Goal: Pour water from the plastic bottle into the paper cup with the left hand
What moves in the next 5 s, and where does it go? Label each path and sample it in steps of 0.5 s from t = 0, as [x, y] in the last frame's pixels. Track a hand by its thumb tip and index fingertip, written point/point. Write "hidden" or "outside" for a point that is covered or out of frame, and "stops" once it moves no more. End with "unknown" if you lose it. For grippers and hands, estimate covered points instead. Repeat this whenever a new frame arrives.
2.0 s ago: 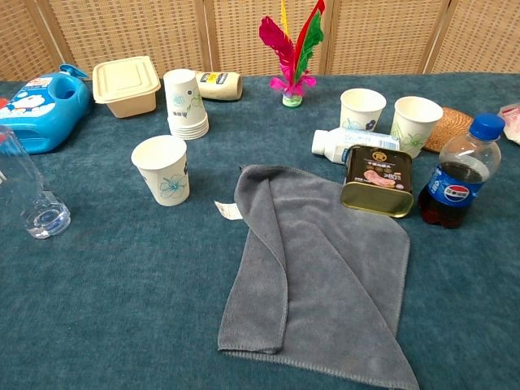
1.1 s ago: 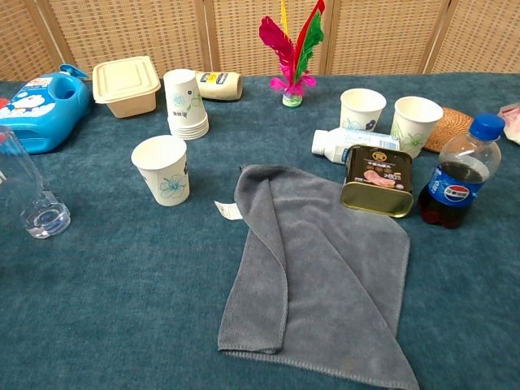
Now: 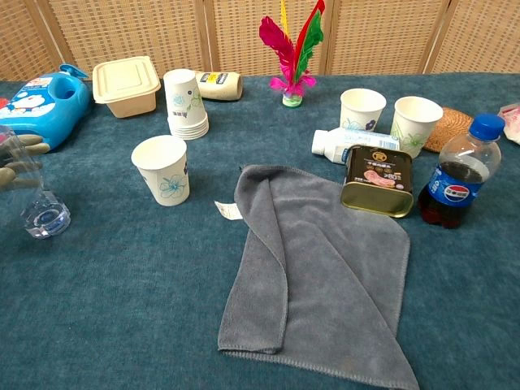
clear plastic water bottle: [26, 182] [26, 182] [15, 169] [6, 133] [27, 115] [48, 106] [58, 107] [69, 104] [78, 102] [86, 103] [92, 108]
left robot hand: [14, 173]/[41, 139] [22, 180]/[56, 151] [11, 169]/[38, 147] [5, 138]/[35, 117] [33, 127]/[62, 110] [56, 119]/[85, 106] [66, 122]/[95, 110] [75, 121]/[104, 109] [82, 120]/[112, 105] [88, 122]/[120, 103] [88, 126]/[126, 105]

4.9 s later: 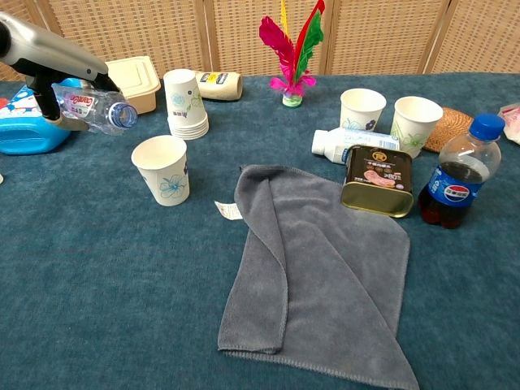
clear plastic water bottle: [91, 108] [97, 107] [99, 106] [97, 102] [94, 99] [94, 98] [97, 97] [102, 100] [95, 111] [78, 112] [52, 107]
left robot hand: [87, 127]/[124, 105] [94, 125]/[132, 104] [96, 123]/[136, 103] [94, 119]/[136, 99] [90, 114]/[133, 96] [91, 113]/[134, 95] [94, 112]/[137, 94] [99, 116]/[142, 97] [97, 128]/[133, 106] [87, 130]/[115, 105] [65, 116]/[79, 99]

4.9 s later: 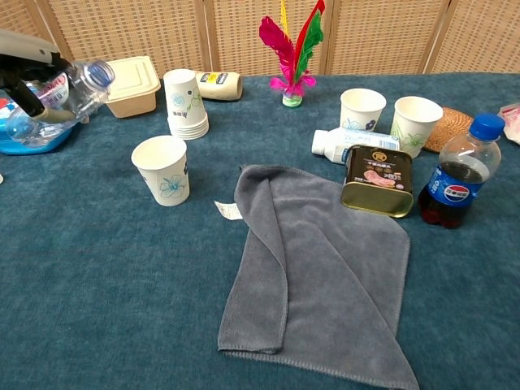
clear plastic water bottle: [58, 104] [26, 118] [0, 142] [0, 171] [18, 158] [34, 163] [29, 168] [25, 177] [23, 184] [21, 191] [19, 194]
left robot hand: [73, 116]/[86, 99] [32, 115]/[52, 97] [0, 126]/[13, 105] [0, 156]/[12, 135] [7, 143]/[43, 122] [38, 164]/[71, 143] [34, 173]/[67, 149] [28, 182]/[62, 157] [24, 190]/[60, 163] [18, 196]/[54, 164] [7, 194]/[42, 155]

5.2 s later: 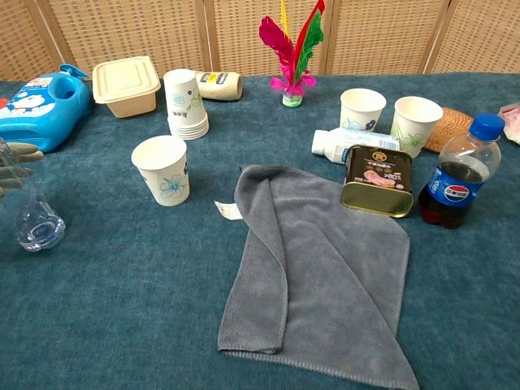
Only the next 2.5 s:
left robot hand: [2, 192]/[37, 149] [0, 187]/[12, 143] outside outside outside outside

